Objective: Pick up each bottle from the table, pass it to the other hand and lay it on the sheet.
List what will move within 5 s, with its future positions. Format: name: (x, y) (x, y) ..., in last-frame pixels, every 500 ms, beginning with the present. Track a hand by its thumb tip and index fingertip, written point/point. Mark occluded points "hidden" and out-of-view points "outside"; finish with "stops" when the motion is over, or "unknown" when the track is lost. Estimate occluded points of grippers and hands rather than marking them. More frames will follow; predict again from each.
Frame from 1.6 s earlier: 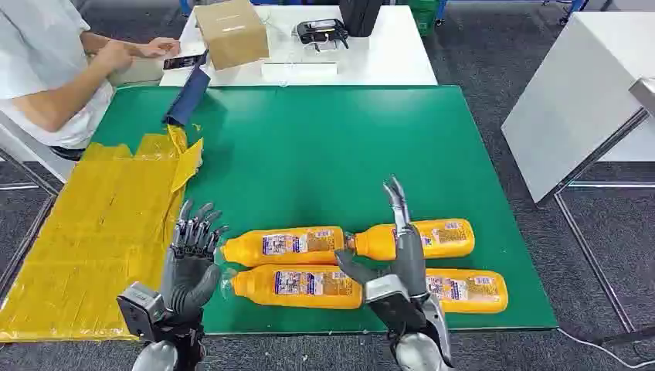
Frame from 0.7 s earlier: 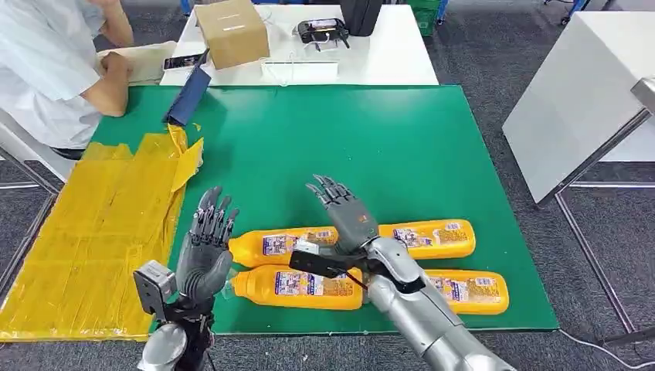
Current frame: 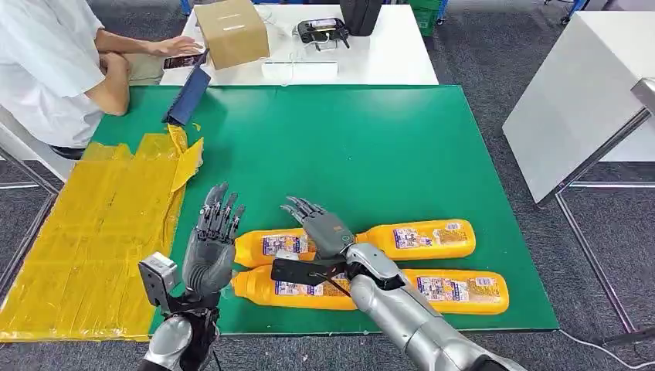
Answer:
orange detergent bottle: (283, 246) (285, 242) (286, 239) (286, 236) (287, 208) (317, 183) (324, 181) (225, 257) (205, 285) (271, 234) (331, 199)
left robot hand: (232, 248)/(244, 207) (238, 245)/(251, 204) (243, 243)/(257, 201) (246, 242)/(261, 200) (246, 247)/(258, 204) (243, 251)/(250, 208) (239, 250)/(241, 207) (232, 233)/(236, 189) (233, 232)/(238, 187) (227, 235)/(230, 193) (224, 239)/(224, 200)
right robot hand: (298, 255)/(281, 206) (298, 256)/(292, 209) (301, 256)/(301, 212) (306, 255)/(306, 215) (316, 240)/(320, 194) (330, 230)/(352, 187) (323, 237)/(356, 193) (250, 302)/(254, 235) (245, 320)/(239, 255) (279, 279)/(310, 218) (316, 249)/(368, 203)
person's left hand: (184, 51)/(203, 47) (185, 53)/(201, 53) (184, 55)/(197, 57) stops

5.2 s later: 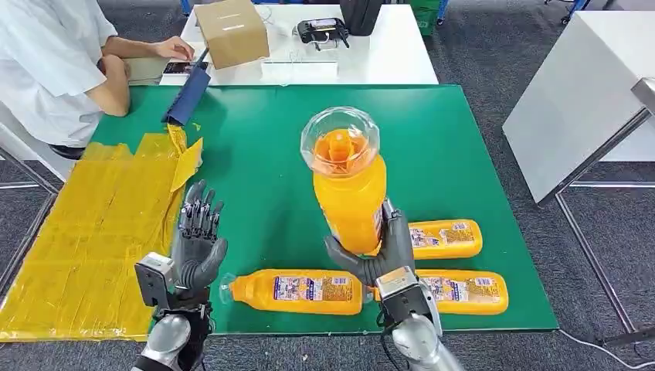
orange detergent bottle: (348, 190) (345, 172) (288, 187) (235, 215) (205, 244) (204, 245) (199, 213) (179, 218) (160, 223) (148, 222) (152, 223)
left robot hand: (223, 242)/(222, 203) (221, 250)/(224, 199) (232, 259)/(234, 205) (238, 264)/(241, 205) (234, 262)/(240, 203) (209, 253)/(223, 215) (219, 213)/(194, 179) (205, 223)/(190, 188) (191, 232)/(186, 197) (185, 240)/(182, 192) (193, 248)/(190, 188)
right robot hand: (329, 241)/(383, 202) (333, 226)/(372, 187) (302, 239)/(321, 187) (274, 258)/(276, 199) (258, 278)/(252, 217) (255, 281)/(252, 222) (269, 280)/(290, 202) (287, 281)/(302, 204) (305, 283)/(315, 207) (317, 291)/(314, 220) (336, 306)/(317, 244)

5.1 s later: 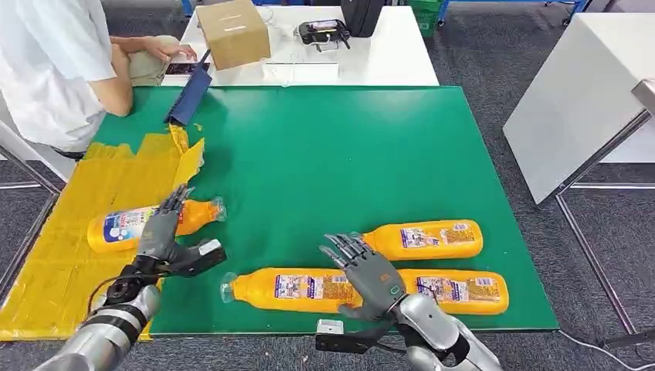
orange detergent bottle: (152, 223) (149, 225) (131, 220) (114, 87) stops
orange detergent bottle: (297, 290) (289, 282) (266, 269) (274, 248) (295, 197) (281, 212) (268, 227) (255, 239) (253, 240) (222, 210) (154, 197)
left robot hand: (194, 249)/(192, 188) (204, 212)/(169, 157) (208, 243)/(176, 153) (213, 253)/(187, 158) (230, 268)/(209, 178) (238, 262)/(226, 179) (246, 256)/(242, 180) (248, 253)/(257, 193) (253, 246)/(263, 203) (238, 214)/(230, 179) (197, 195)/(180, 163)
right robot hand: (341, 308)/(319, 248) (321, 305)/(304, 250) (299, 294)/(283, 241) (299, 277)/(293, 231) (312, 245)/(330, 191) (299, 259)/(314, 204) (286, 273)/(297, 216) (275, 282)/(283, 223) (275, 281)/(282, 221) (310, 262)/(351, 199) (357, 256)/(391, 190)
person's left hand: (168, 58)/(194, 56) (140, 53)/(155, 53) (135, 57)/(152, 48) (133, 59)/(149, 47) (135, 60)/(149, 49) (142, 63)/(156, 53) (149, 66)/(164, 57) (150, 69)/(173, 59) (151, 75)/(178, 60) (150, 76)/(170, 62) (149, 77)/(164, 64)
person's right hand: (119, 49)/(127, 58) (135, 68)/(140, 82) (117, 203)/(110, 242) (132, 102)/(146, 113) (125, 102)/(140, 110) (117, 77)/(137, 83) (110, 53)/(134, 55) stops

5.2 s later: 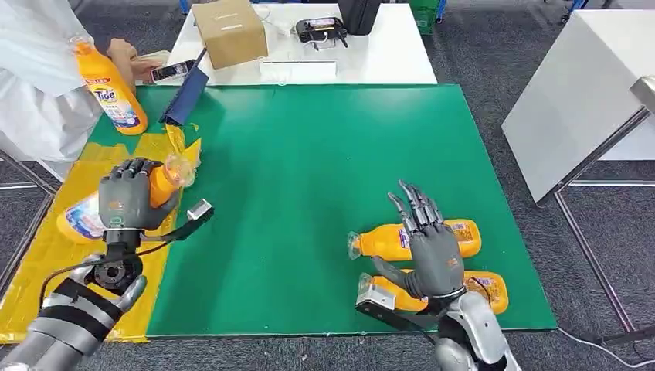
orange detergent bottle: (124, 201) (163, 240) (174, 236) (177, 233) (179, 230) (176, 230) (176, 230) (176, 230) (176, 230) (176, 230) (144, 227)
orange detergent bottle: (418, 240) (418, 240) (418, 237) (418, 233) (412, 225) (386, 195) (381, 186) (318, 204) (255, 232) (253, 240) (256, 243)
left robot hand: (177, 195)/(161, 163) (208, 256)/(209, 220) (207, 250)/(210, 198) (192, 240)/(194, 175) (186, 235)/(186, 161) (215, 254)/(213, 185) (262, 270)/(247, 206) (276, 270)/(262, 206) (273, 264)/(268, 196) (269, 266)/(266, 200) (279, 266)/(275, 212)
right robot hand: (375, 259)/(389, 194) (405, 260)/(400, 198) (414, 255)/(409, 197) (420, 252)/(419, 199) (421, 246)/(424, 197) (401, 228)/(417, 177) (387, 226)/(420, 171) (331, 244)/(351, 187) (275, 271)/(278, 216) (270, 275)/(274, 220) (273, 280)/(279, 222)
person's left hand: (149, 78)/(164, 65) (148, 79)/(162, 64) (151, 79)/(167, 65) (152, 78)/(172, 65) (153, 77)/(176, 63) (153, 71)/(179, 55) (155, 68)/(181, 56) stops
person's right hand: (111, 49)/(135, 51) (110, 49)/(134, 51) (112, 51)/(137, 53) (114, 53)/(139, 55) (115, 54)/(140, 57) (115, 51)/(140, 53) (115, 50)/(140, 53) (115, 50)/(141, 53) (122, 65)/(145, 71) (152, 143)/(161, 164) (140, 183)/(132, 211)

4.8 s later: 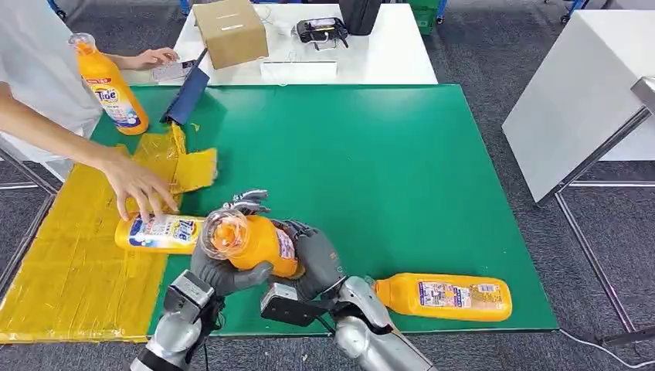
orange detergent bottle: (179, 234) (92, 217) (55, 107) (64, 100) (70, 95) (70, 96) (70, 96) (67, 99) (63, 105) (66, 98) (66, 96)
orange detergent bottle: (253, 243) (262, 243) (220, 212) (171, 222) (147, 229) (158, 234) (169, 238) stops
orange detergent bottle: (441, 297) (441, 297) (441, 297) (441, 297) (442, 297) (445, 297) (448, 296) (445, 293) (439, 287) (370, 311) (384, 294)
left robot hand: (270, 266)/(269, 209) (293, 265)/(283, 216) (253, 222)/(232, 185) (212, 229)/(206, 194) (190, 234)/(187, 197) (196, 236)/(179, 191) (202, 237)/(171, 184) (211, 237)/(169, 181) (221, 235)/(170, 179) (219, 239)/(165, 182) (228, 244)/(179, 200)
right robot hand: (269, 278)/(273, 221) (278, 284)/(288, 222) (297, 266)/(329, 191) (347, 291)/(355, 223) (389, 309)/(383, 247) (417, 319)/(413, 257) (445, 329)/(443, 267) (451, 327)/(451, 269) (442, 317)/(445, 265) (384, 333)/(367, 275) (381, 310)/(378, 246)
person's left hand: (158, 65)/(177, 55) (158, 63)/(175, 54) (159, 63)/(176, 54) (156, 64)/(174, 56) (155, 66)/(173, 58) (156, 66)/(174, 58) (156, 66)/(175, 58) (154, 70)/(171, 62) (149, 75)/(165, 68) (152, 68)/(169, 60) (154, 66)/(171, 58)
person's right hand: (178, 185)/(177, 210) (84, 178)/(66, 213) (78, 133)/(93, 143) (66, 106)/(80, 115) (59, 90)/(72, 98) outside outside outside outside outside outside

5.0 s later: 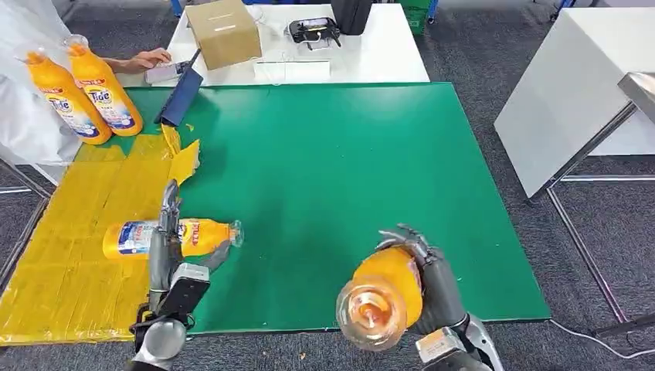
orange detergent bottle: (169, 238) (169, 238) (169, 238) (169, 238) (169, 238) (169, 238) (169, 238) (169, 238) (169, 238) (76, 194) (38, 118)
orange detergent bottle: (384, 294) (410, 234) (361, 214) (286, 229) (246, 241) (243, 237) (243, 234) (240, 212) (196, 175) (189, 168) (185, 174)
left robot hand: (228, 244)/(179, 200) (255, 276)/(242, 216) (268, 287)/(262, 213) (268, 283)/(256, 200) (266, 276)/(246, 200) (266, 273)/(244, 197) (259, 270)/(261, 202) (253, 242)/(241, 181) (209, 209)/(204, 156) (205, 199)/(207, 152) (204, 199)/(209, 156)
right robot hand: (381, 310)/(378, 246) (393, 263)/(416, 196) (345, 243)/(366, 182) (287, 263)/(295, 200) (262, 272)/(255, 204) (260, 270)/(248, 203) (258, 270)/(246, 202) (260, 258)/(278, 176) (334, 249)/(401, 169) (359, 247)/(439, 169) (362, 245)/(442, 167)
person's right hand: outside outside outside outside outside outside outside (49, 106)/(45, 123) (102, 174)/(92, 204) (54, 164)/(53, 198) (36, 121)/(46, 142)

